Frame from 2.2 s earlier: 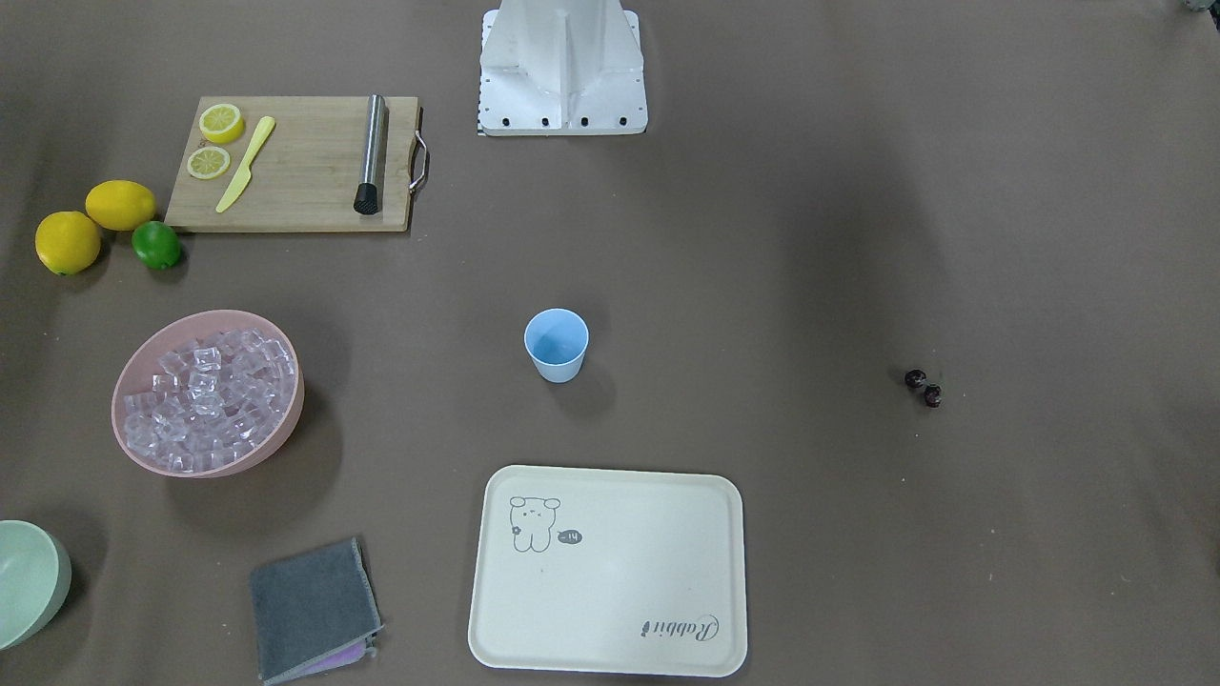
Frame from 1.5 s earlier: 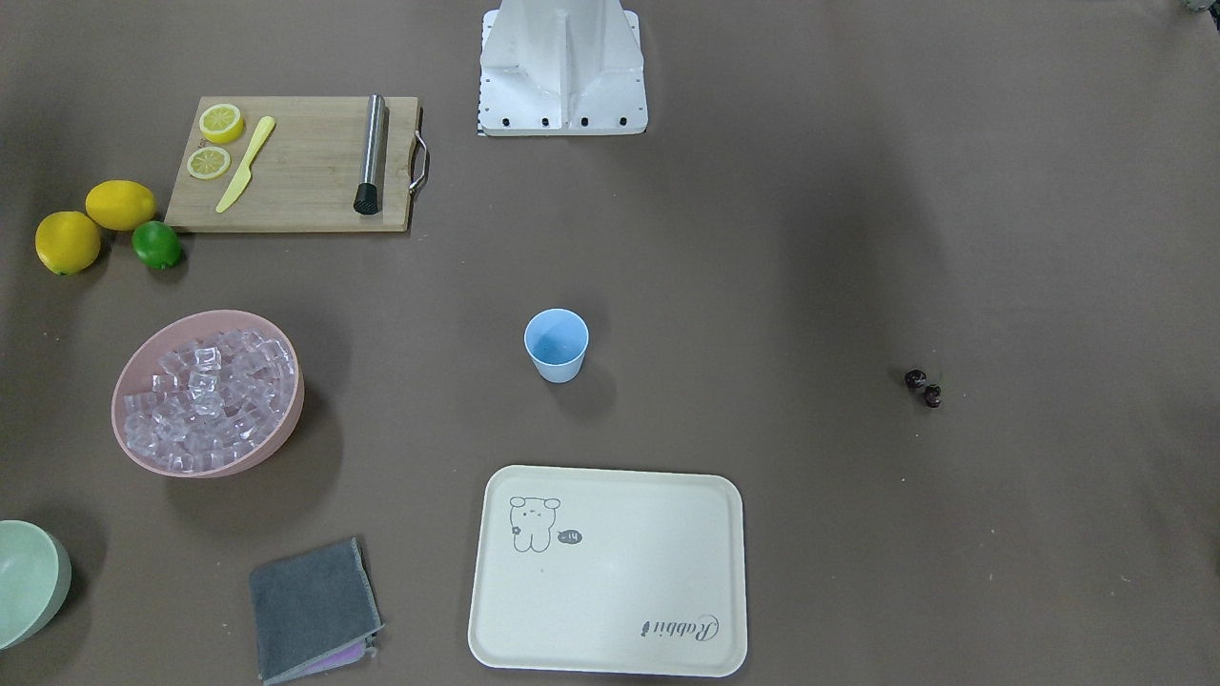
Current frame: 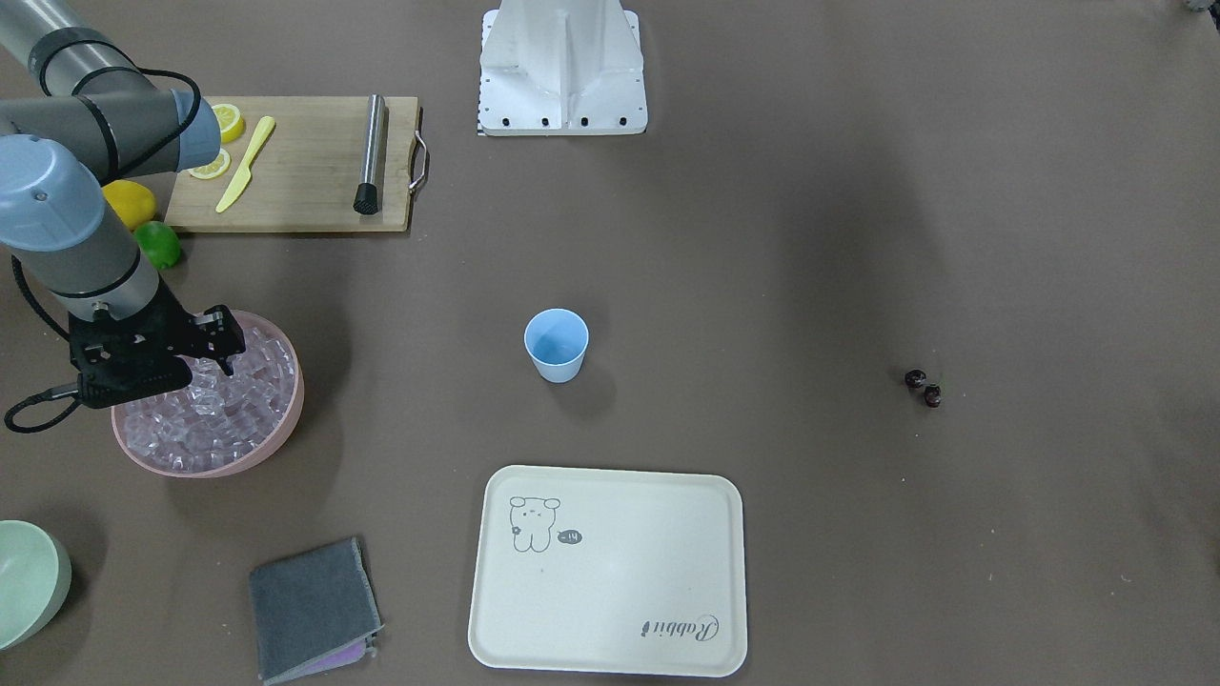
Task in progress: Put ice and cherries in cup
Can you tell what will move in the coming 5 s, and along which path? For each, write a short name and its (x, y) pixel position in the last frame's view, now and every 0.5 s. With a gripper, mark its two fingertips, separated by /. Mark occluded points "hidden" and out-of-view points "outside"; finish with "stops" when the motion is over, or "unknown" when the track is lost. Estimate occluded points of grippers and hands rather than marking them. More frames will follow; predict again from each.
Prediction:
clear ice cube: (202, 385) hidden hidden hidden hidden (444, 365) (481, 358) (518, 350) (553, 343) stops
robot's right gripper: (231, 369)/(156, 387) (241, 380)/(177, 395) (230, 384)/(188, 394) (220, 385)/(197, 390) (290, 370)/(264, 375) (469, 344)/(444, 346) (566, 358)/(544, 361) (570, 351)/(549, 354) (563, 326)/(542, 329) (570, 317)/(550, 320) (578, 319)/(540, 323)

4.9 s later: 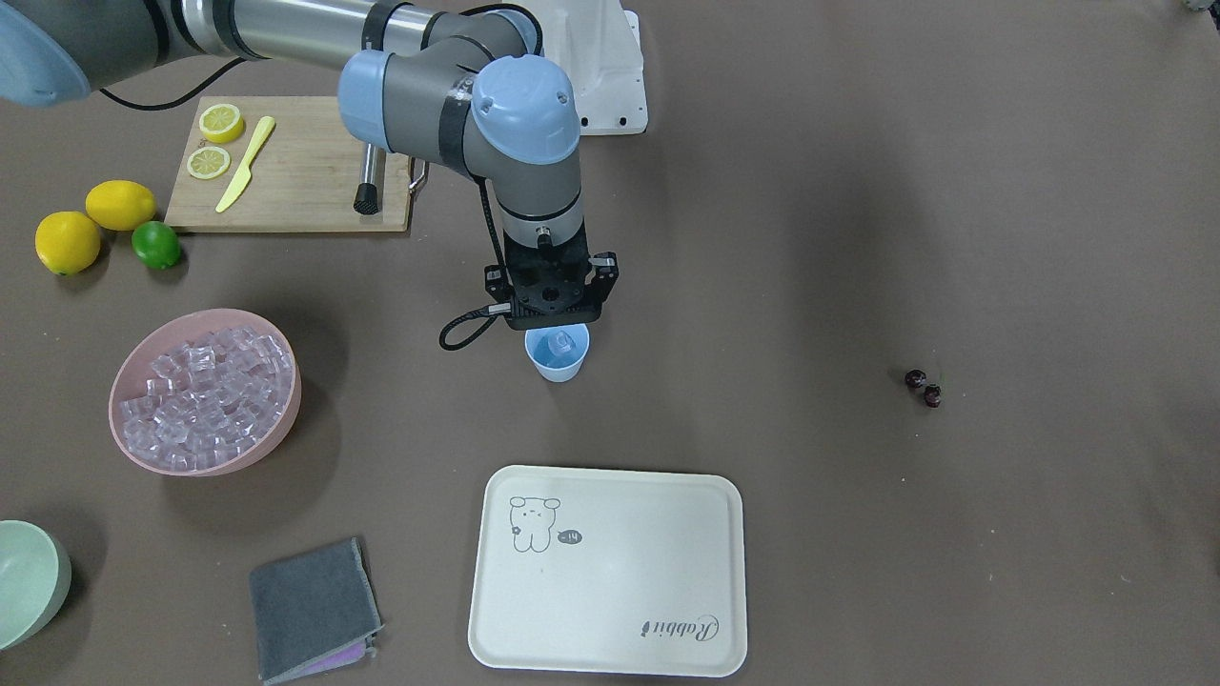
robot's right gripper: (578, 319)/(540, 323) (560, 326)/(500, 334) (310, 368)/(244, 384) (222, 369)/(158, 383) (223, 357)/(164, 369) (226, 353)/(177, 363) (235, 350)/(189, 360) (231, 353)/(194, 362) (219, 358)/(192, 365) (219, 358)/(194, 364) (385, 343)/(361, 346)

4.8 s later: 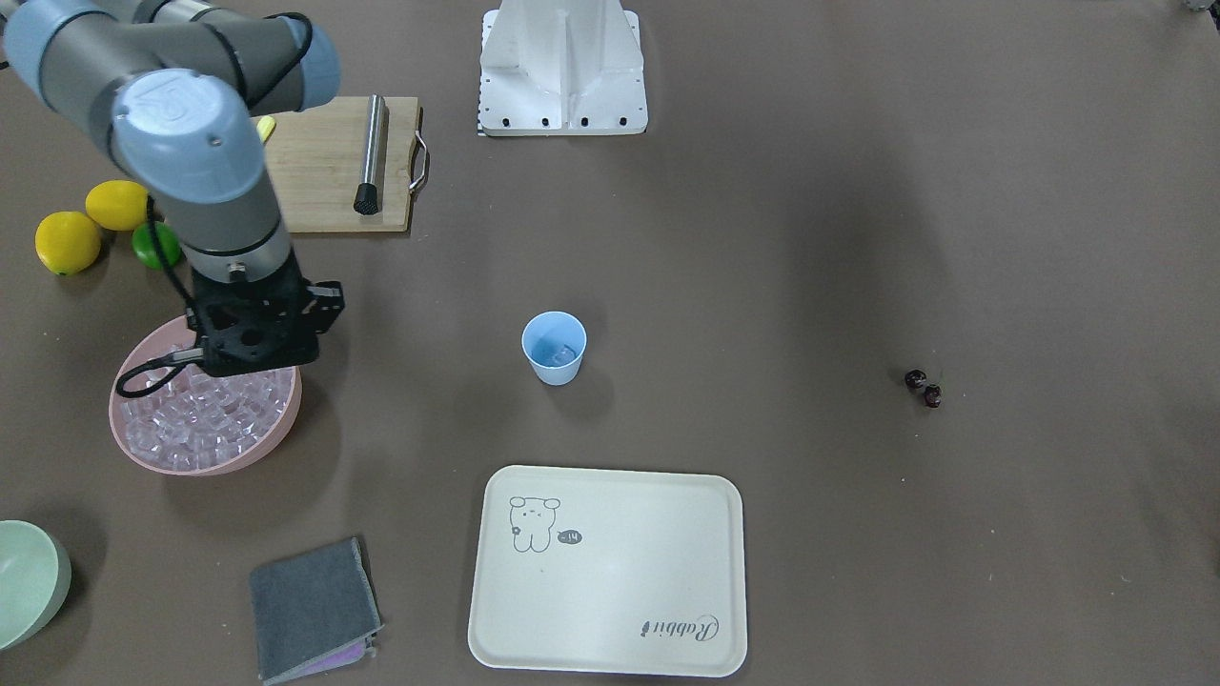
pair of dark cherries: (923, 387) (923, 387) (923, 387) (923, 387) (923, 387) (923, 387) (923, 387) (923, 387) (923, 387) (923, 387) (865, 386)
robot's left gripper: outside outside outside outside outside (1184, 318)/(1110, 309) (996, 380)/(928, 372) (975, 410)/(911, 402) (961, 405)/(914, 399) (936, 397)/(914, 395) (918, 401)/(903, 400)
robot's right gripper: (304, 347)/(279, 351) (512, 333)/(489, 334) (586, 338)/(564, 340) (573, 340)/(551, 342) (571, 323)/(498, 330) (331, 343)/(243, 361) outside outside outside stops

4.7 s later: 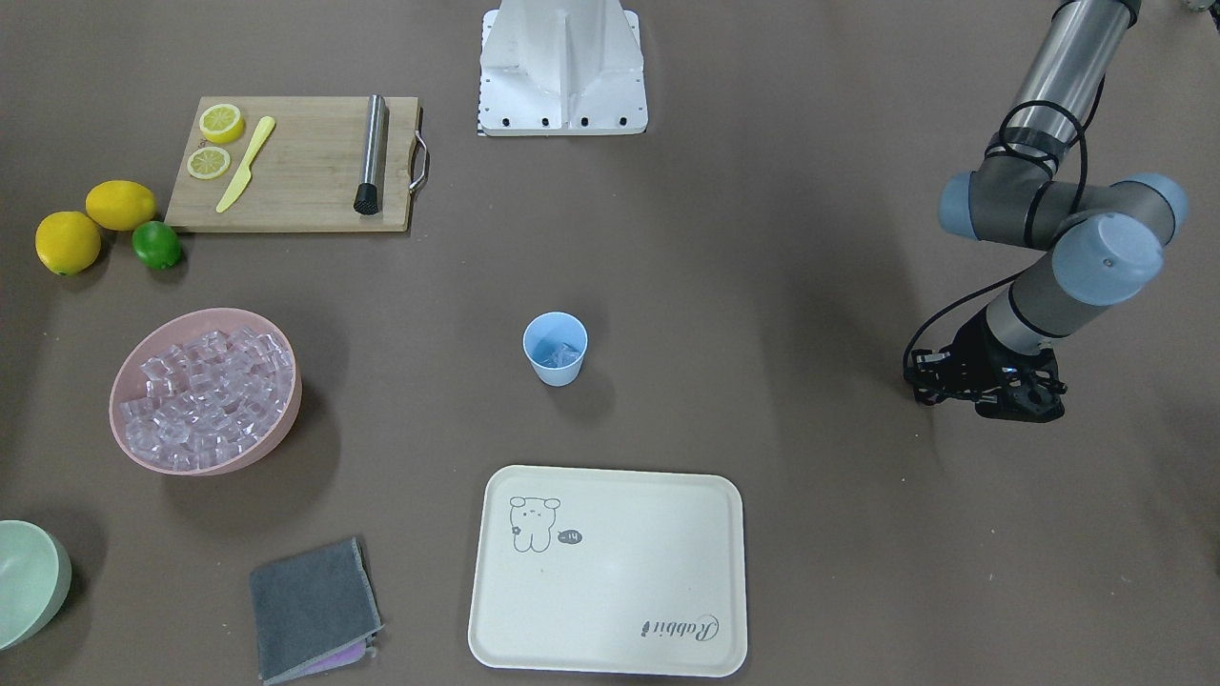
pair of dark cherries: (923, 387) (837, 385) (751, 383) (646, 355) (584, 339) (563, 339) (556, 345) stops
robot's left gripper: (934, 397)/(916, 395) (895, 405)/(879, 404) (776, 390)/(759, 391) (654, 356)/(636, 359) (584, 318)/(566, 321) (595, 305)/(552, 313) (702, 314)/(636, 326) (989, 348)/(921, 354) outside/(1160, 254) outside outside

